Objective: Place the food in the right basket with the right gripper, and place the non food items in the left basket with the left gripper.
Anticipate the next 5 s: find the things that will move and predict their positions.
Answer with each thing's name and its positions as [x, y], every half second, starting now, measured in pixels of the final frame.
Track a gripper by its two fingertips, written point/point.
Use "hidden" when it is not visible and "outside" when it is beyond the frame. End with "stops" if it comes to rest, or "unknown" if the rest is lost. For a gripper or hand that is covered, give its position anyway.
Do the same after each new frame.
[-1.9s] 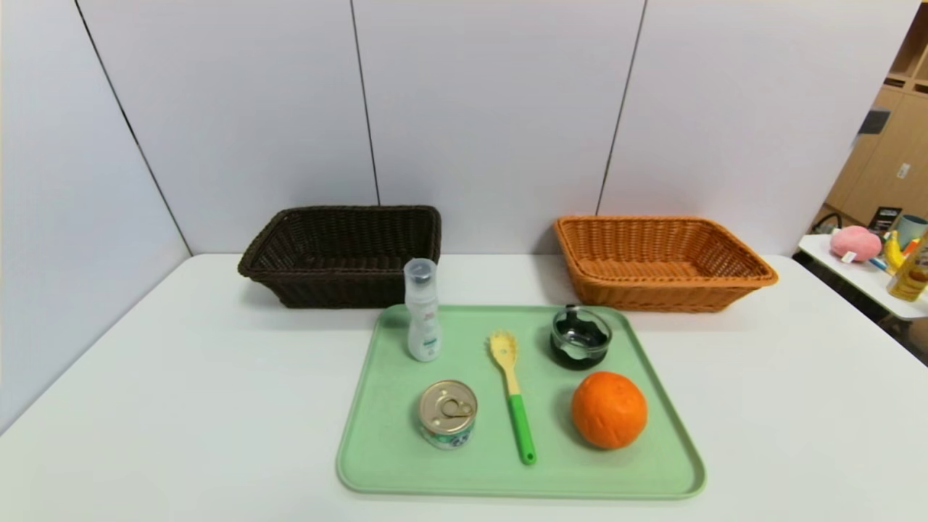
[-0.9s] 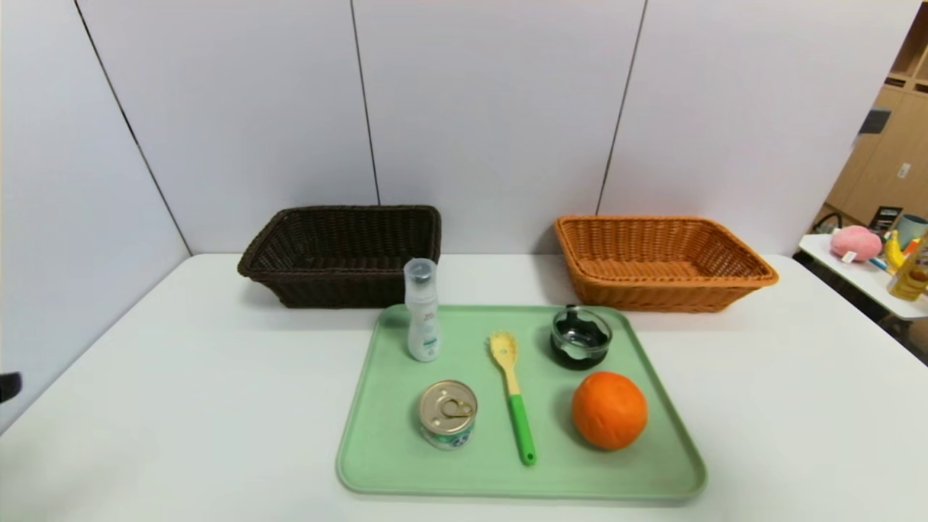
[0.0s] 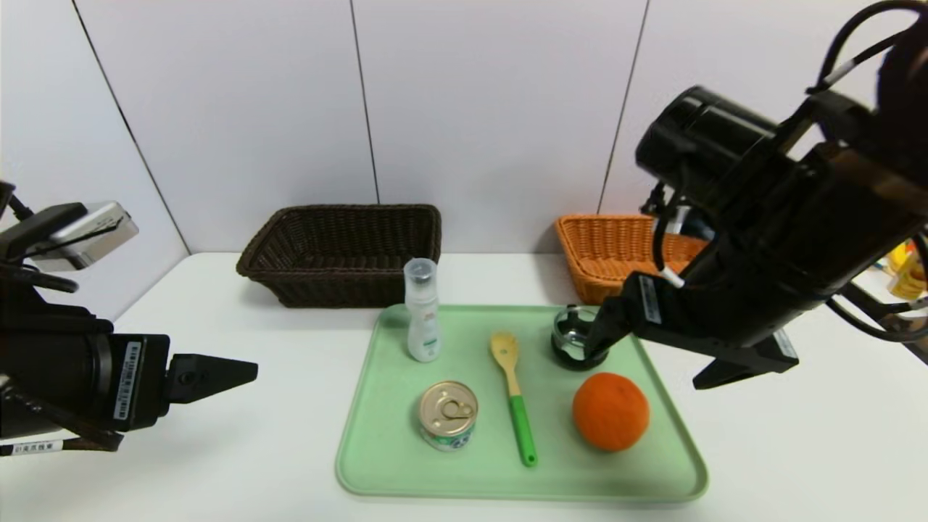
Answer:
orange fruit: [609, 410] [609, 410] [609, 410] [610, 410] [618, 405] [661, 396] [648, 200] [638, 215] [620, 238] [615, 251] [616, 251]
robot's right gripper: [593, 365]/[693, 385] [570, 389]/[662, 401] [566, 408]/[655, 417] [585, 421]/[644, 429] [590, 416]/[647, 424] [632, 409]/[698, 420] [621, 190]/[663, 217] [621, 202]/[652, 224] [612, 230]/[644, 251] [607, 221]/[649, 248] [598, 182]/[654, 215]

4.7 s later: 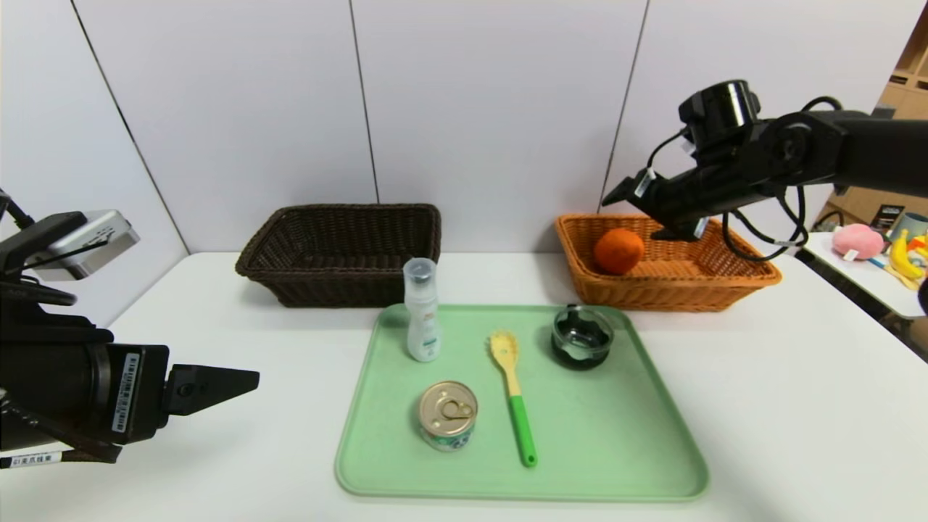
robot's left gripper: [165, 370]/[254, 375] [169, 369]/[257, 374] [189, 370]/[275, 379] [268, 409]/[341, 450] [338, 411]/[395, 486] [364, 401]/[421, 470] [375, 408]/[431, 473] [394, 400]/[449, 463] [414, 395]/[468, 454] [421, 398]/[474, 455] [430, 388]/[483, 442]
robot's right gripper: [609, 201]/[655, 231] [594, 175]/[661, 207] [590, 279]/[685, 303] [586, 322]/[682, 335] [619, 322]/[718, 328] [623, 308]/[712, 291] [623, 304]/[697, 279] [633, 310]/[706, 286] [637, 315]/[710, 293] stops

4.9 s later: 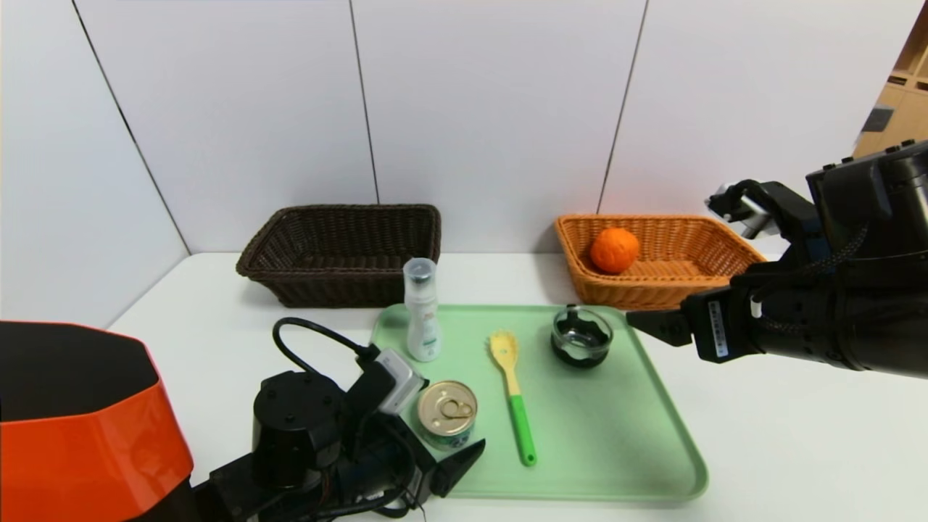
robot's left gripper: [429, 388]/[482, 443] [432, 387]/[485, 441] [429, 387]/[482, 442] [418, 381]/[474, 439] [392, 325]/[458, 372] [382, 299]/[452, 329] [395, 296]/[463, 317] [399, 304]/[465, 322] [402, 301]/[466, 318] [400, 297]/[456, 310] [419, 301]/[438, 306]
robot's right gripper: [637, 319]/[710, 297] [638, 322]/[711, 299] [637, 322]/[711, 300] [638, 327]/[711, 304] [640, 335]/[713, 312] [640, 336]/[713, 312] [640, 335]/[713, 312] [642, 339]/[715, 315] [647, 341]/[720, 319] stops

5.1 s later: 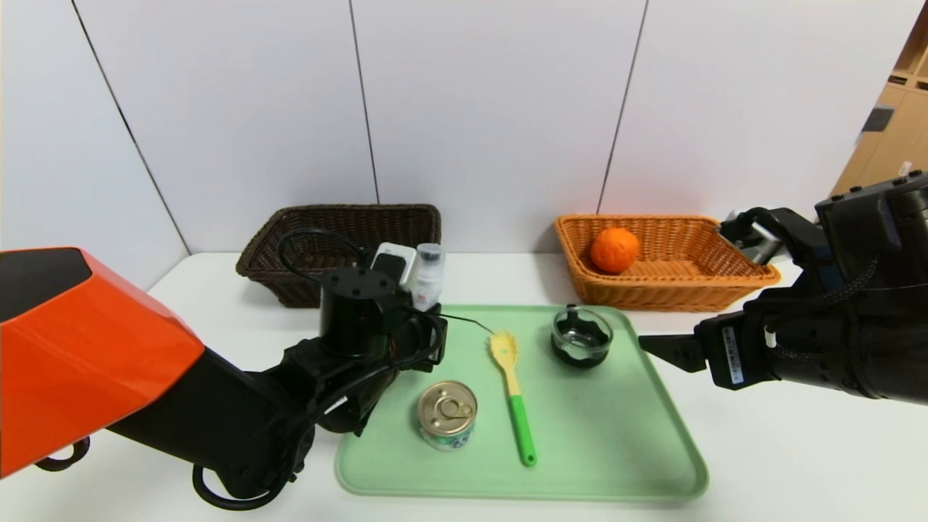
white plastic bottle: [426, 297] [428, 292] [439, 251] [314, 155] [299, 199] [306, 220] [308, 232] stops
robot's left gripper: [419, 301]/[437, 306] [424, 300]/[443, 305] [427, 248]/[449, 254] [291, 151]/[313, 150] [294, 203]/[312, 202] [299, 223]/[316, 222] [295, 230]/[326, 228] [273, 197]/[323, 194] [245, 189]/[316, 189] [197, 304]/[282, 321] [119, 386]/[209, 418]
robot's right gripper: [649, 343]/[723, 320] [649, 343]/[723, 321] [650, 343]/[724, 321] [649, 344]/[722, 322] [654, 345]/[727, 323] [661, 353]/[734, 331] [662, 354]/[736, 332] [659, 345]/[731, 329] [627, 363]/[681, 327] [552, 333]/[608, 295] [515, 299]/[582, 277]

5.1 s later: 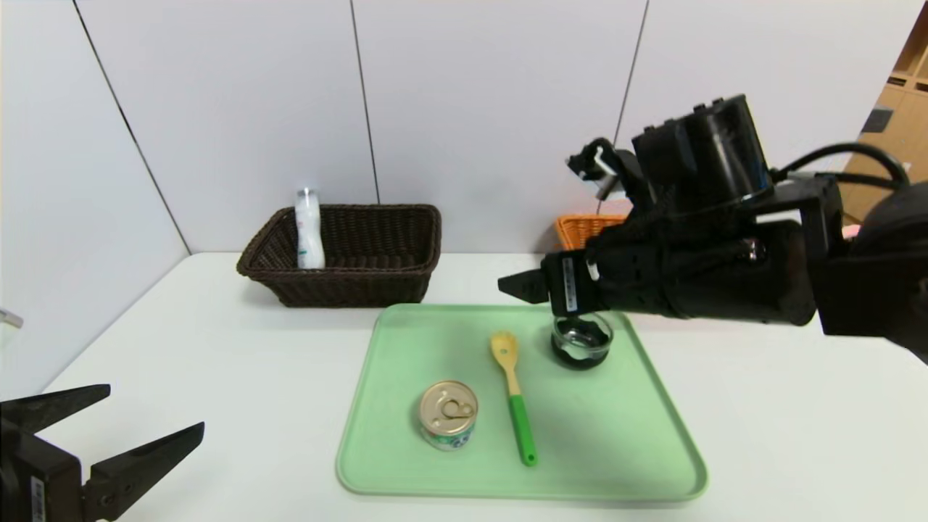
robot's left gripper: [107, 393]/[198, 426] [76, 398]/[169, 432] [65, 399]/[158, 433] [59, 399]/[152, 433] [63, 396]/[156, 431] [70, 357]/[163, 391] [87, 329]/[182, 360] [104, 325]/[197, 355] stops
robot's right gripper: [505, 284]/[576, 270] [497, 340]/[585, 333] [508, 405]/[595, 394] [503, 403]/[588, 394] [501, 399]/[582, 389] [507, 393]/[586, 386] [509, 387]/[586, 383] [503, 388]/[577, 381] [503, 399]/[579, 390] [507, 403]/[577, 394] [535, 402]/[544, 400]

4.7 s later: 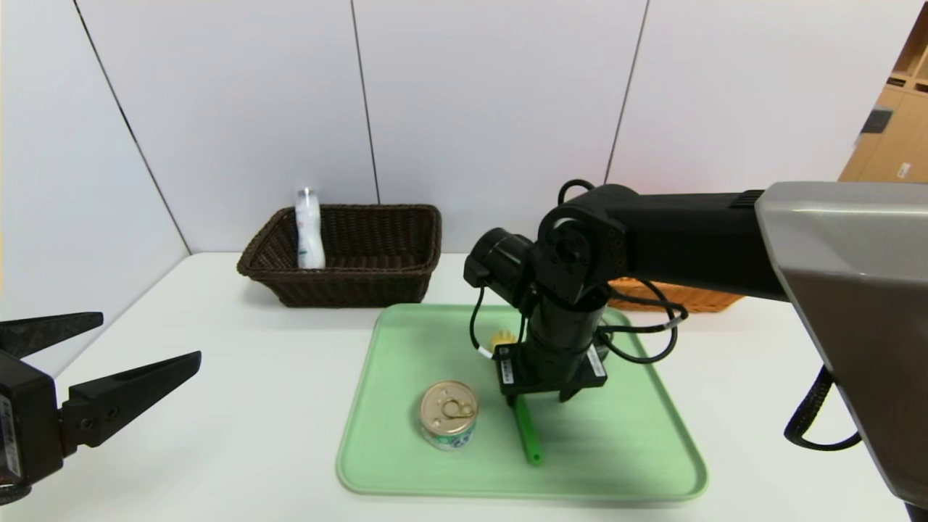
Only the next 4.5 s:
wooden pasta spoon with green handle: [518, 396] [533, 397] [506, 336] [476, 270] [416, 192] [399, 181] [381, 238] [365, 272] stops
robot's left gripper: [101, 321]/[195, 355] [99, 324]/[192, 358] [95, 328]/[189, 363] [93, 340]/[186, 376] [83, 350]/[176, 387] [79, 364]/[171, 403] [80, 372]/[173, 412] [82, 346]/[175, 383] [210, 278]/[291, 307] [282, 302]/[358, 334]
robot's right gripper: [518, 402]/[563, 396] [533, 406]/[539, 405] [528, 406]/[534, 405] [497, 312]/[502, 311] [406, 193]/[411, 192] [392, 194]/[396, 193] [396, 205]/[422, 199] [394, 169]/[443, 162] [477, 170]/[544, 164] [521, 278]/[590, 266]

